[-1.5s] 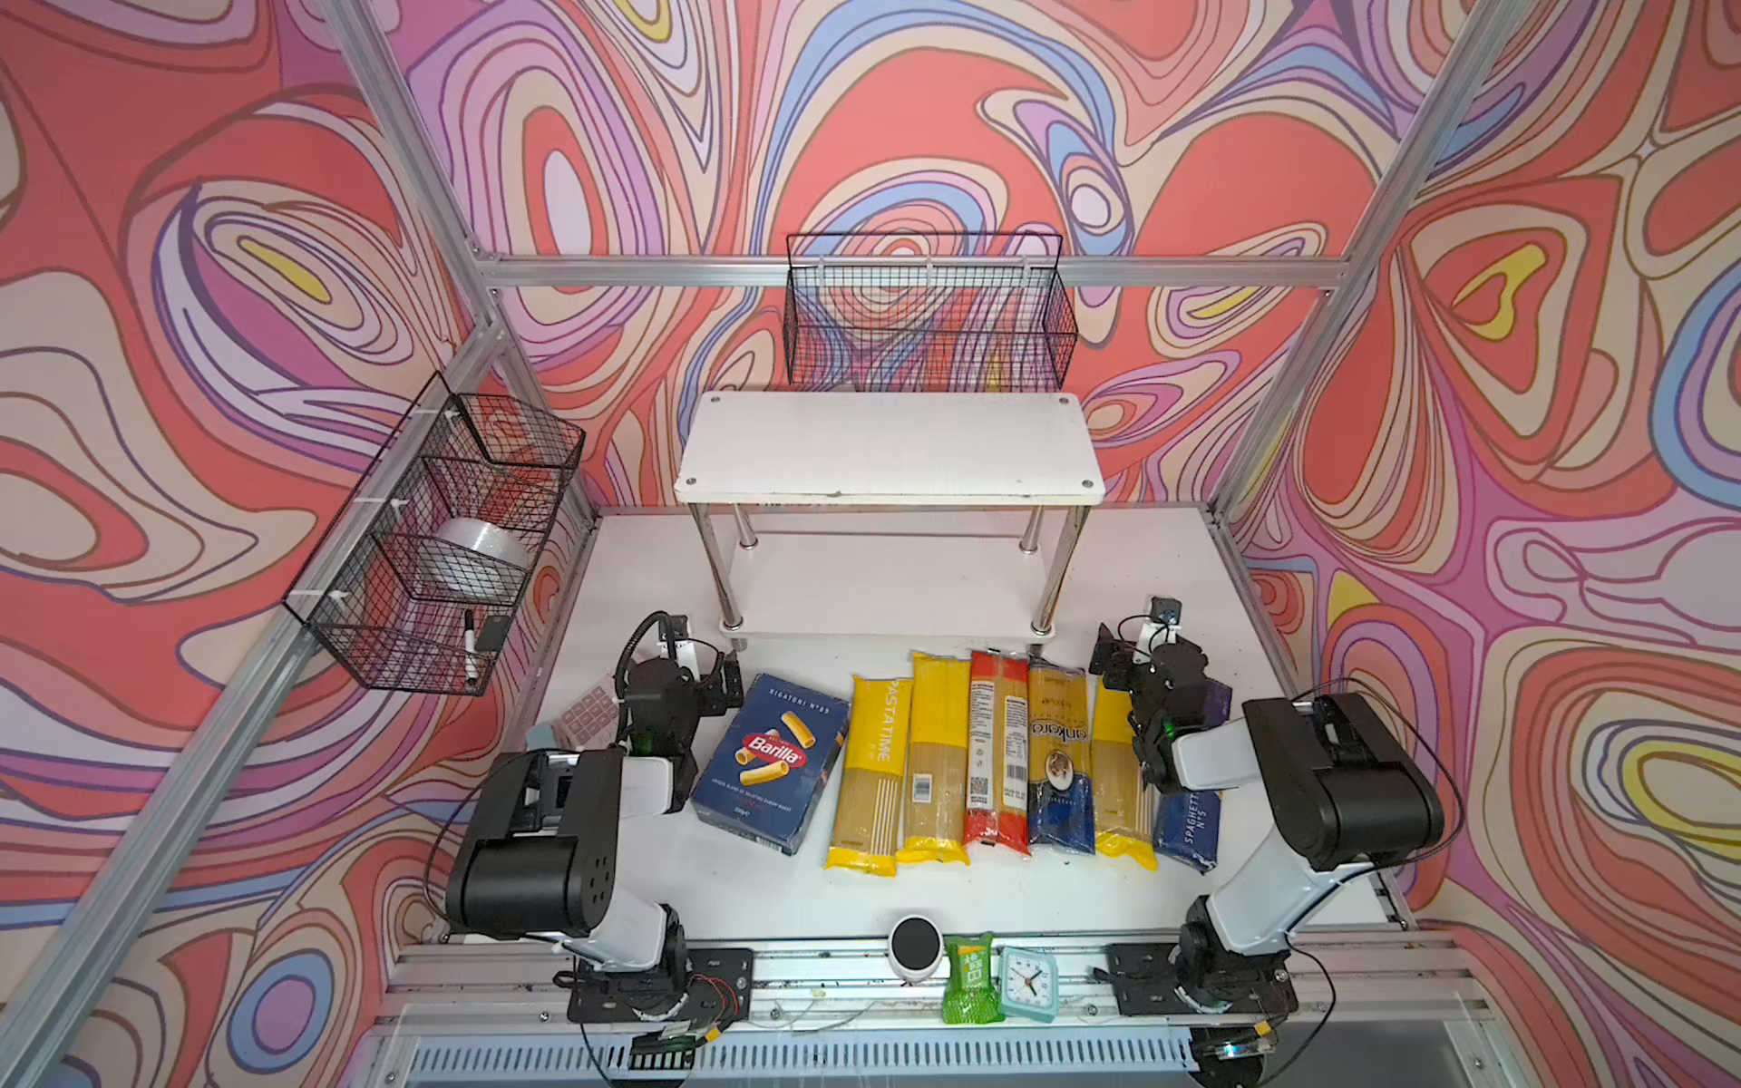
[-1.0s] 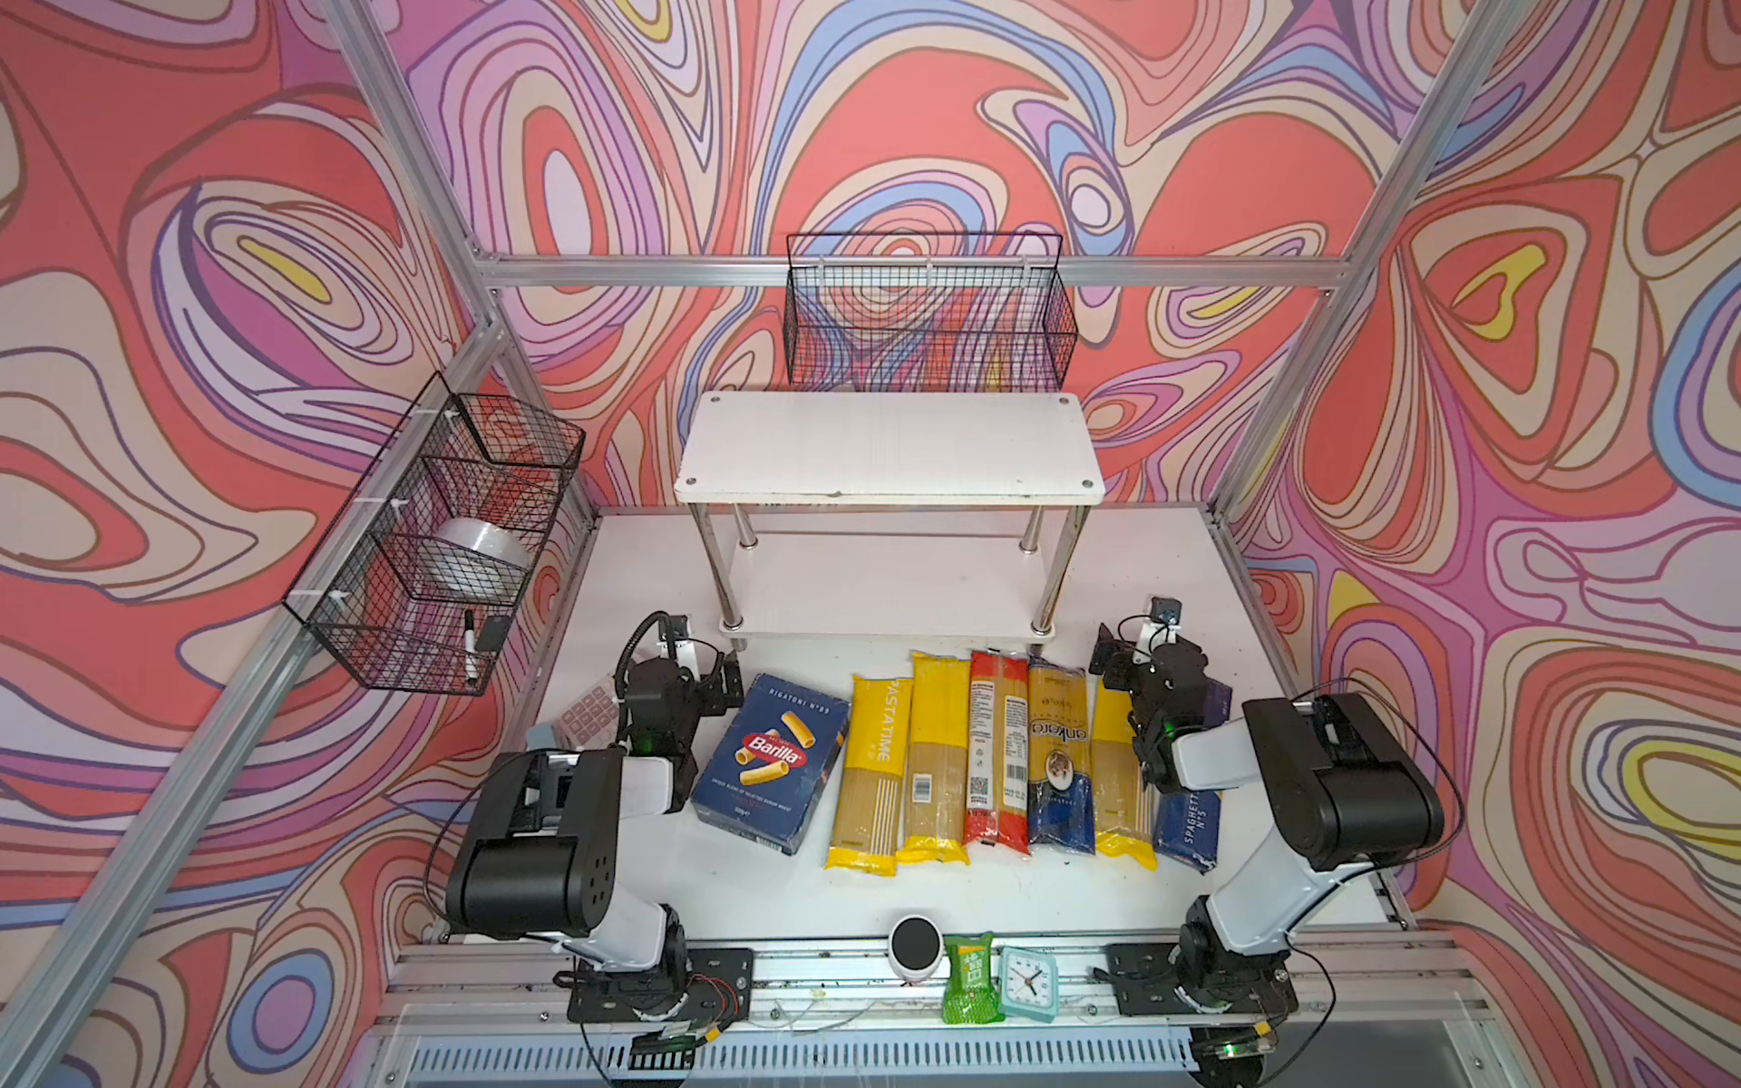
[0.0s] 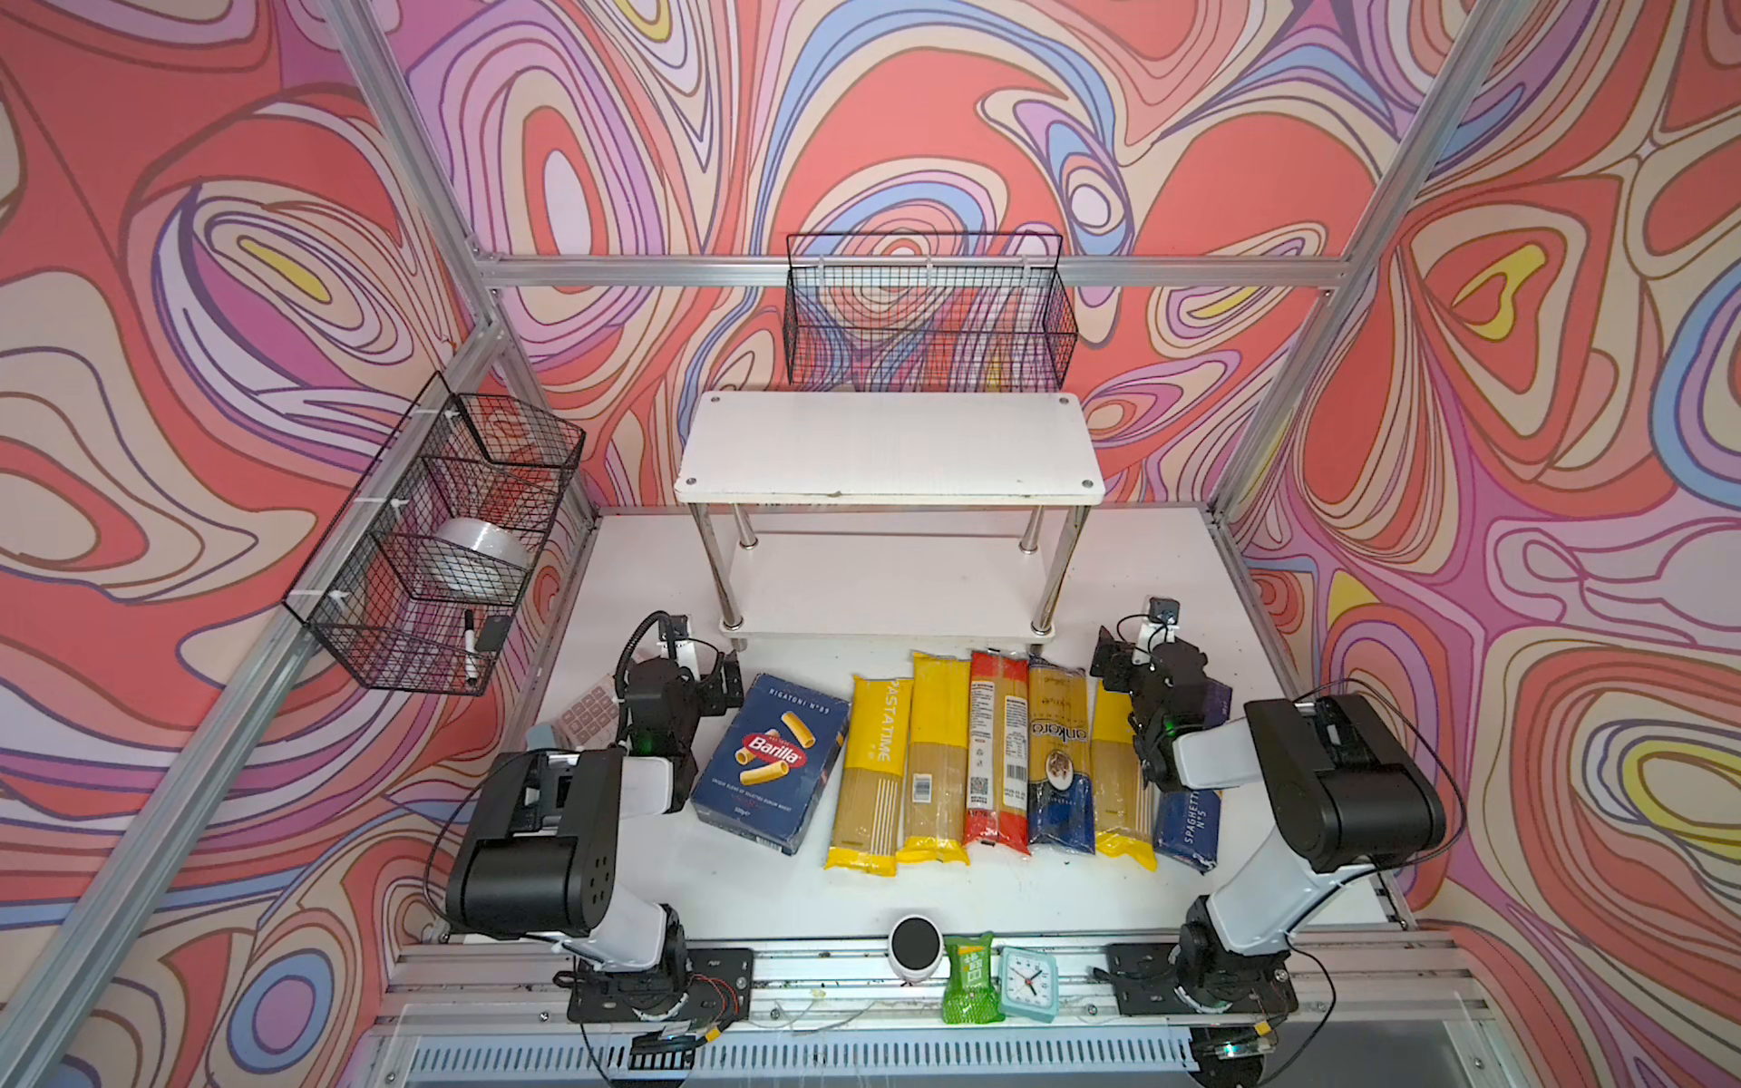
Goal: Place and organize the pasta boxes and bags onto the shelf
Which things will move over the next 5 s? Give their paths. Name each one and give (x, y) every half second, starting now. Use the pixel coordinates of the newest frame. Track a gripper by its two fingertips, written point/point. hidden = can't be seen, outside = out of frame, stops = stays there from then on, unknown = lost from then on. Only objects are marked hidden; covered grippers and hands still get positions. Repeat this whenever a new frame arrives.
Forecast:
robot's left gripper: (670, 656)/(736, 654) (675, 602)/(745, 604) (725, 652)/(790, 664) (738, 672)/(800, 687) (743, 675)/(803, 691) stops
robot's right gripper: (1101, 630)/(1159, 635) (1114, 564)/(1168, 574) (1081, 651)/(1134, 658) (1066, 687)/(1117, 695) (1044, 719)/(1094, 728) (1034, 745)/(1084, 754) (1035, 750)/(1086, 760) (1034, 749)/(1086, 759) (1028, 753)/(1082, 762) (1031, 753)/(1079, 761) (1039, 765)/(1080, 773)

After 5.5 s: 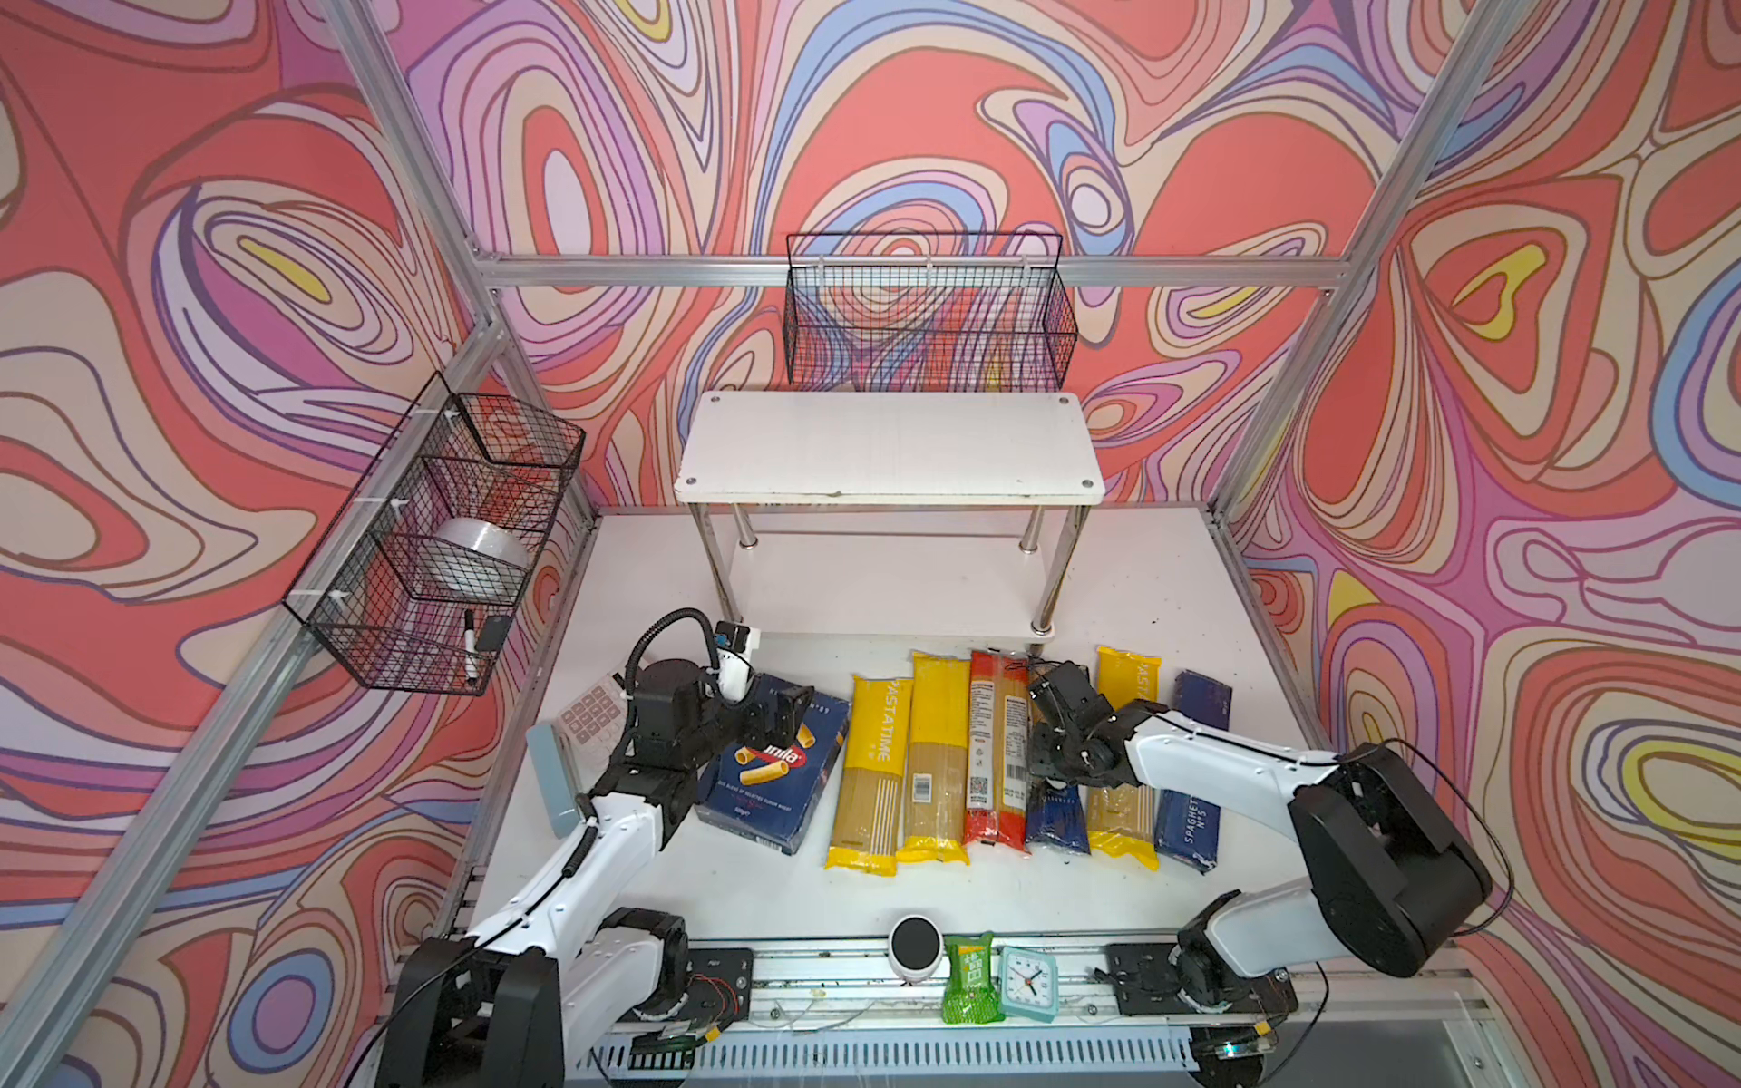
blue and gold spaghetti bag: (1058, 759) (1063, 765) (1073, 769) (1082, 763) (1089, 741) (1100, 715) (1112, 673) (1121, 625) (1115, 576) (1088, 527) (1089, 499)
robot's left gripper: (754, 672)/(811, 692) (752, 669)/(810, 689) (737, 671)/(799, 682) (758, 624)/(820, 636) (754, 692)/(814, 710) (752, 709)/(812, 731) stops
robot's right gripper: (1035, 758)/(1064, 763) (1046, 766)/(1064, 770) (1055, 768)/(1073, 772) (1070, 761)/(1086, 765) (1070, 730)/(1087, 733) (1080, 707)/(1097, 710) (1089, 677)/(1106, 679) (1117, 646)/(1135, 648) (1096, 576)/(1114, 577) (1059, 528)/(1076, 527) (1076, 502)/(1093, 503)

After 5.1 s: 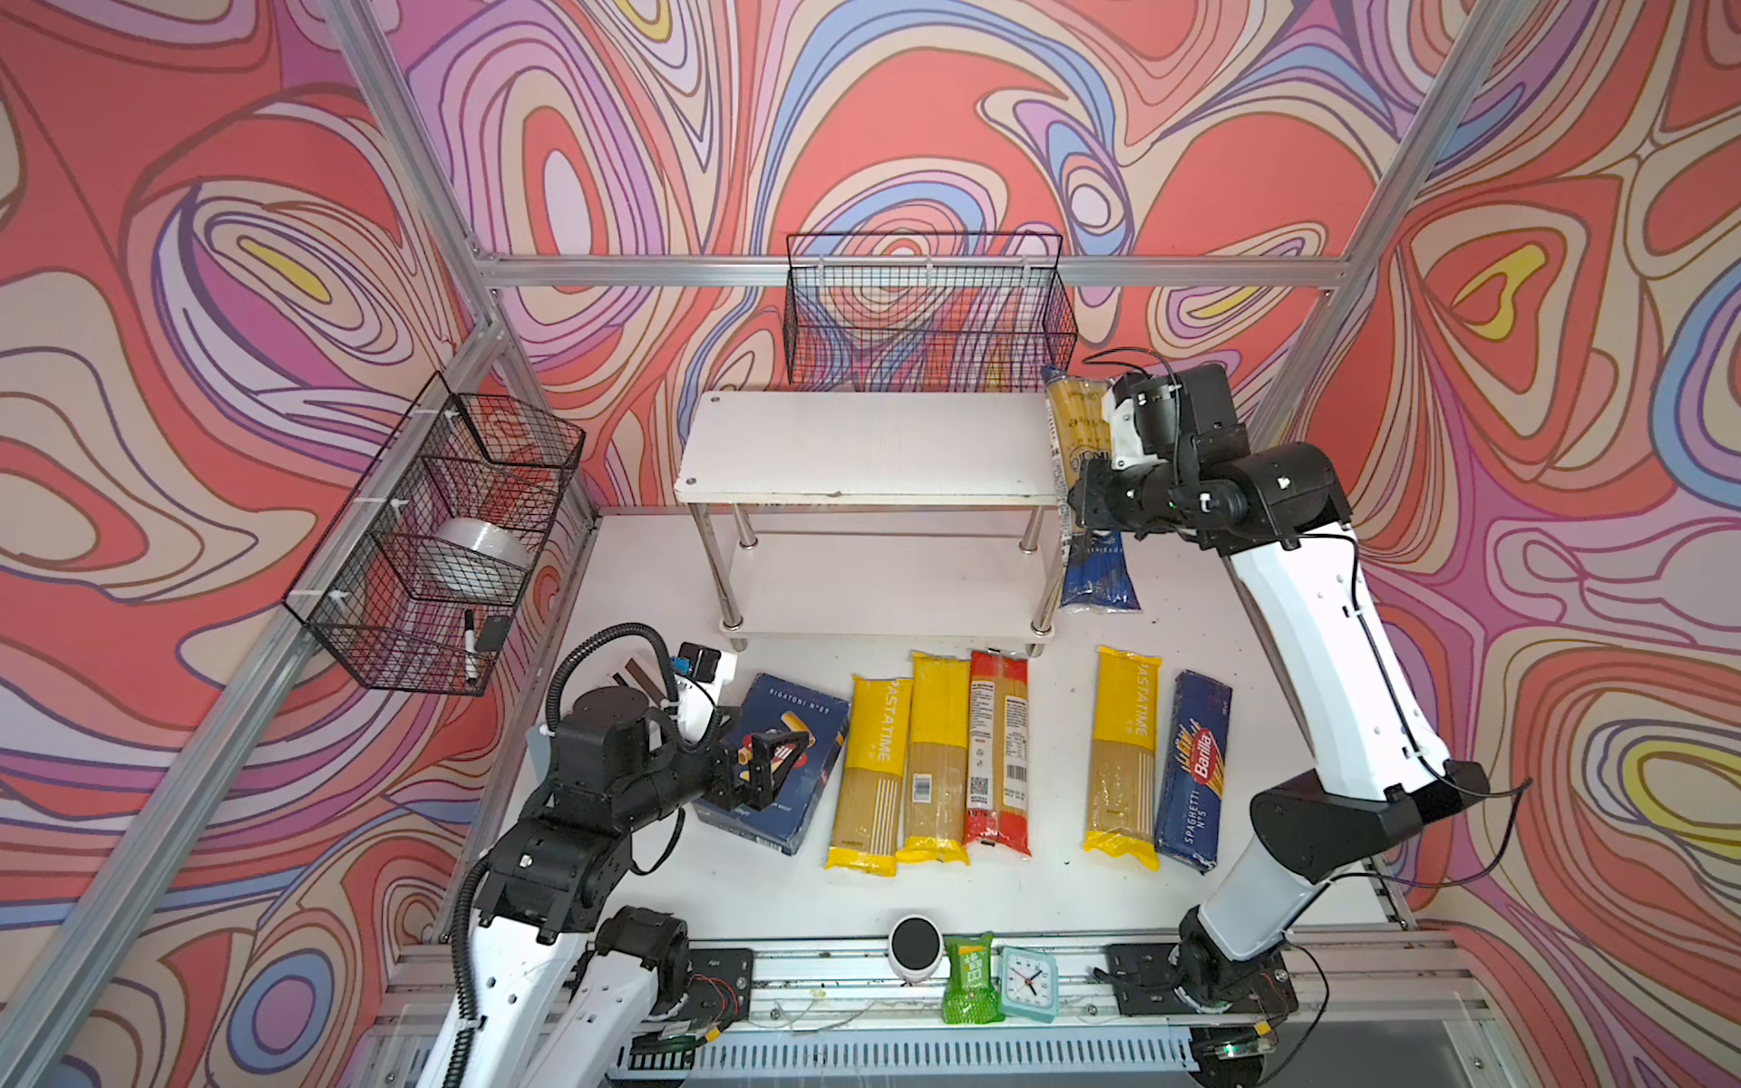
blue and gold spaghetti bag: (1091, 495) (1072, 484) (1069, 478) (1067, 471) stops
robot's right gripper: (1073, 496)/(1089, 497) (1055, 485)/(1071, 486) (1054, 472)/(1070, 474) (1042, 462)/(1075, 468) (1045, 432)/(1087, 440) (1126, 485)/(1169, 490) (1145, 583)/(1184, 587) (1116, 602)/(1136, 605) (1086, 567)/(1096, 569) (1059, 554)/(1069, 556) (1049, 552)/(1064, 555)

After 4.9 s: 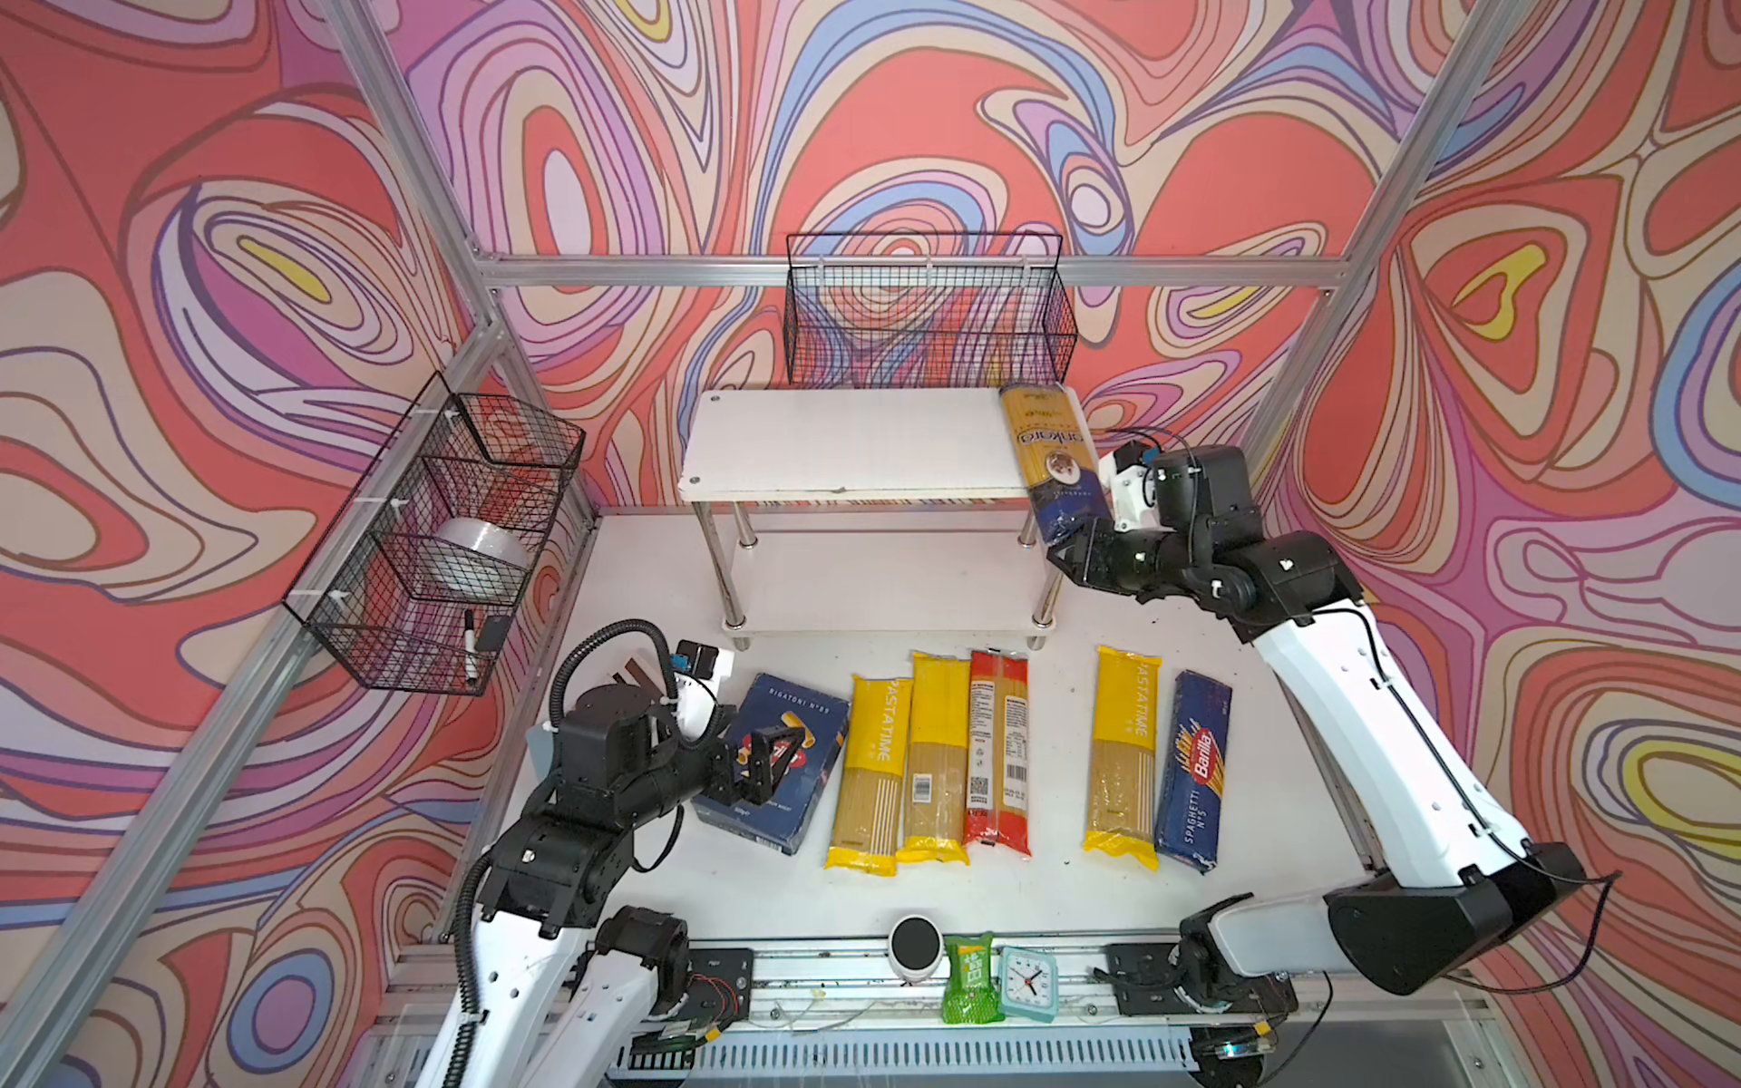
robot's left gripper: (738, 711)/(801, 733) (739, 712)/(802, 734) (740, 712)/(803, 735) (754, 715)/(812, 741) (767, 717)/(821, 745) (778, 719)/(828, 748) stops
robot's right gripper: (1051, 551)/(1063, 554) (1063, 580)/(1090, 585) (1089, 669)/(1118, 676) (1101, 721)/(1139, 736) (1094, 727)/(1147, 746) (1108, 727)/(1163, 756) (1098, 724)/(1152, 752) (1091, 726)/(1142, 752) (1068, 737)/(1121, 759) (1072, 755)/(1130, 788) (1057, 748)/(1114, 780)

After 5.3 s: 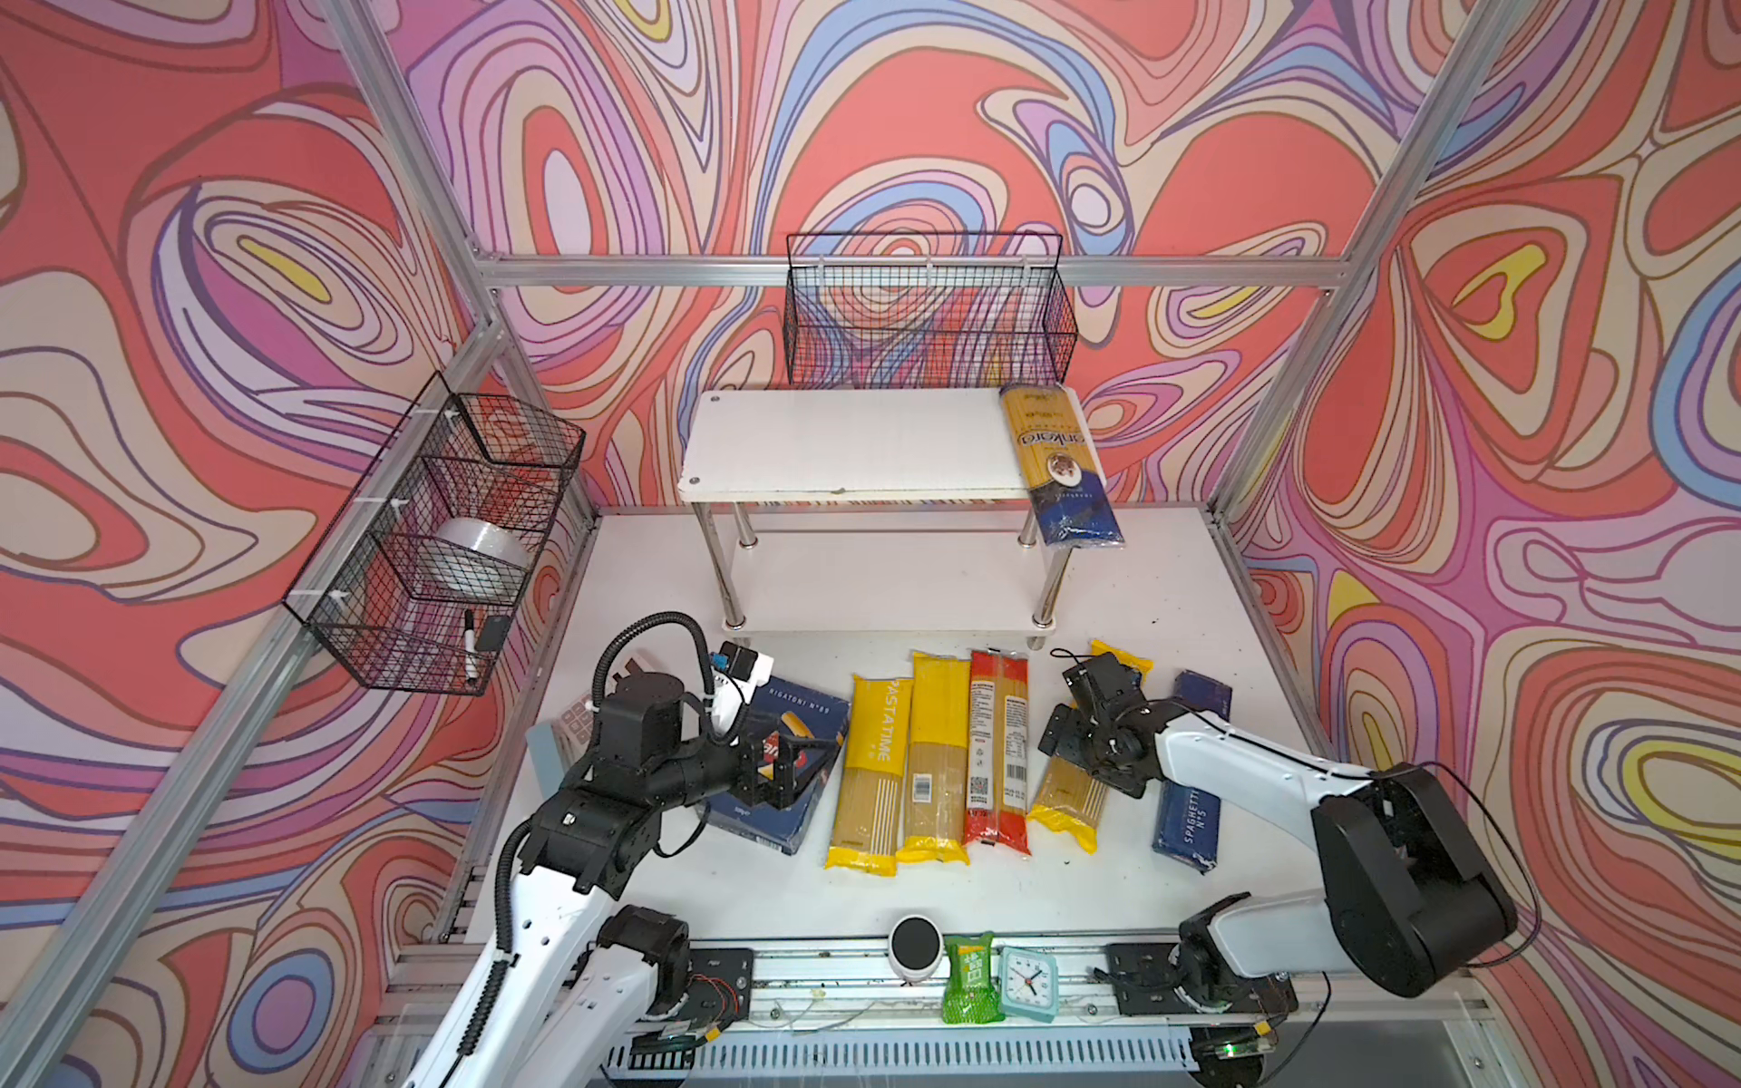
yellow spaghetti bag: (1091, 748) (1091, 748) (1094, 748) (1094, 745) (1097, 753) (1101, 760) (1109, 752) (1125, 730) (1151, 670) (1172, 593) (1167, 511)
robot's right gripper: (1050, 741)/(1108, 770) (1053, 754)/(1114, 778) (1061, 753)/(1109, 773) (1069, 757)/(1100, 769) (1072, 760)/(1093, 769) (1082, 775)/(1098, 783) (1095, 778)/(1109, 783) (1108, 737)/(1121, 742) (1141, 688)/(1155, 692) (1158, 615)/(1172, 618) (1156, 538)/(1171, 539)

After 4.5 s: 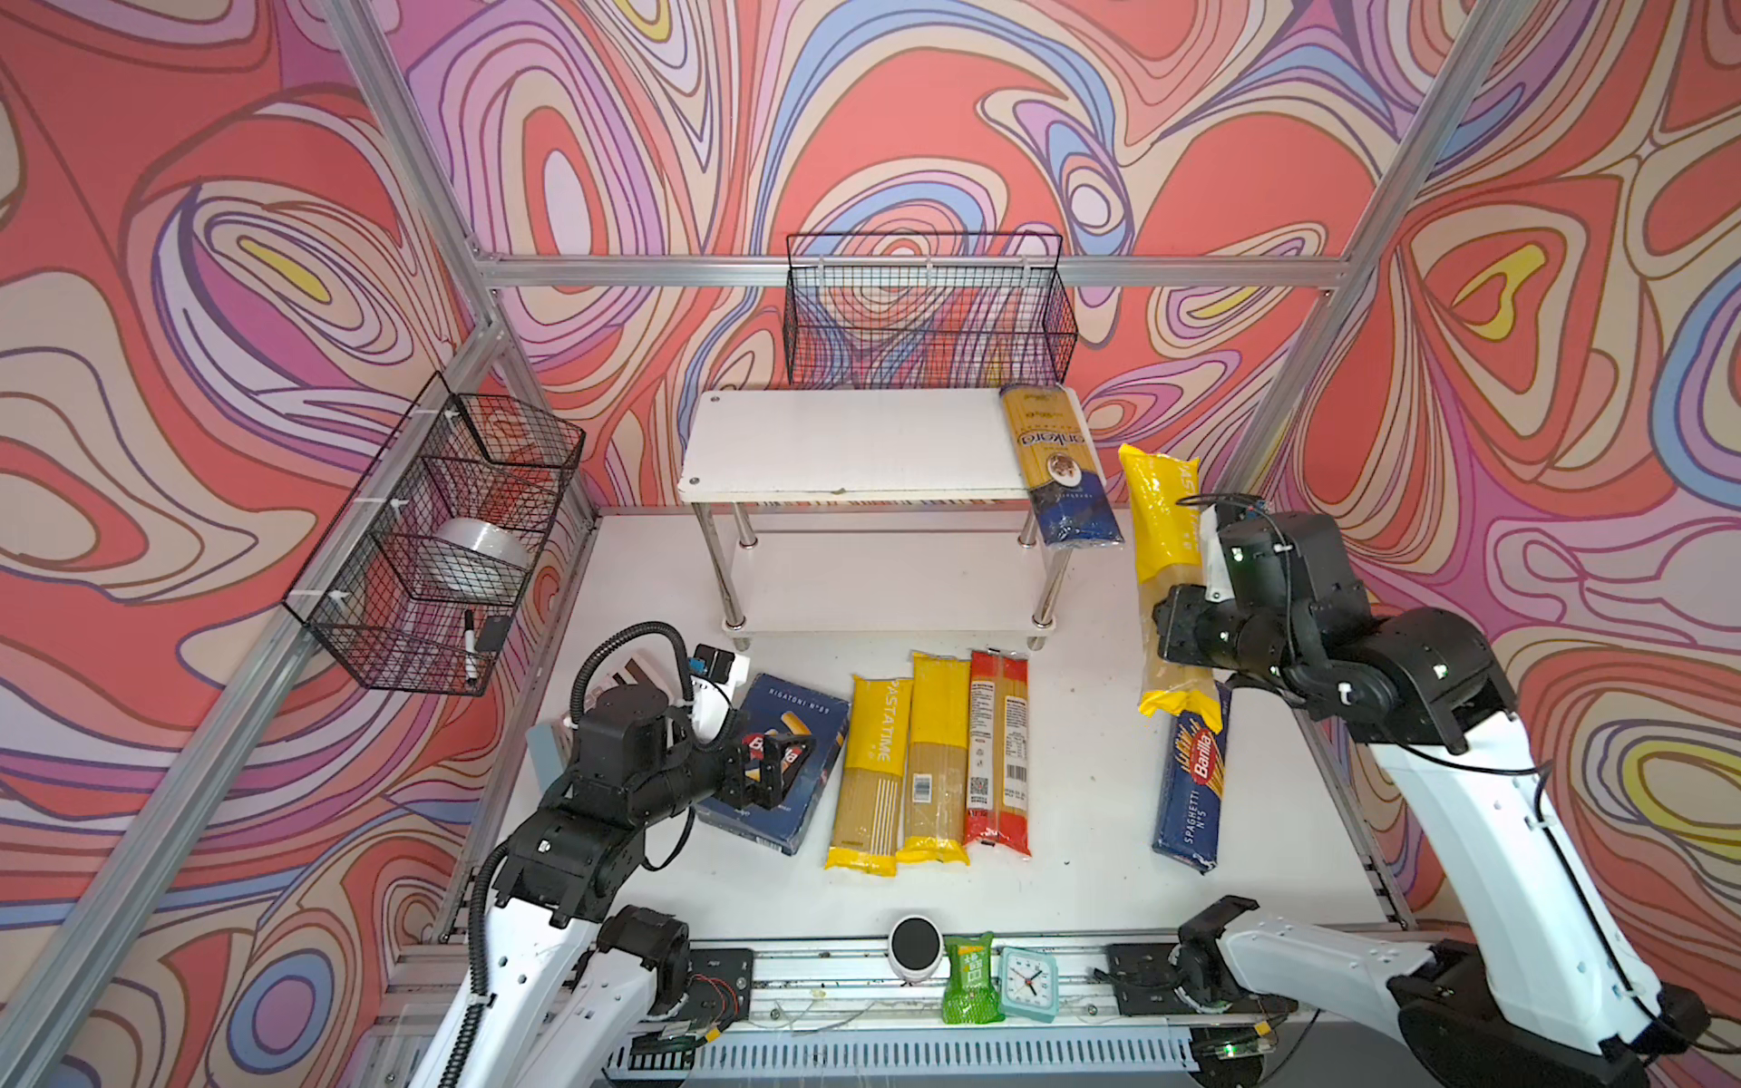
yellow spaghetti bag: (1172, 588) (1167, 506) (1086, 476) (1019, 457) (983, 452) (982, 447) (982, 446) (979, 455) (977, 464) stops
robot's right gripper: (1158, 609)/(1173, 611) (1154, 536)/(1170, 536) (1082, 509)/(1096, 509) (1004, 483)/(1017, 483) (971, 477)/(984, 477) (974, 473)/(987, 473) (972, 471)/(985, 472) (969, 472)/(990, 473) (963, 458)/(999, 461) (995, 447)/(1035, 452) (1066, 518)/(1099, 519)

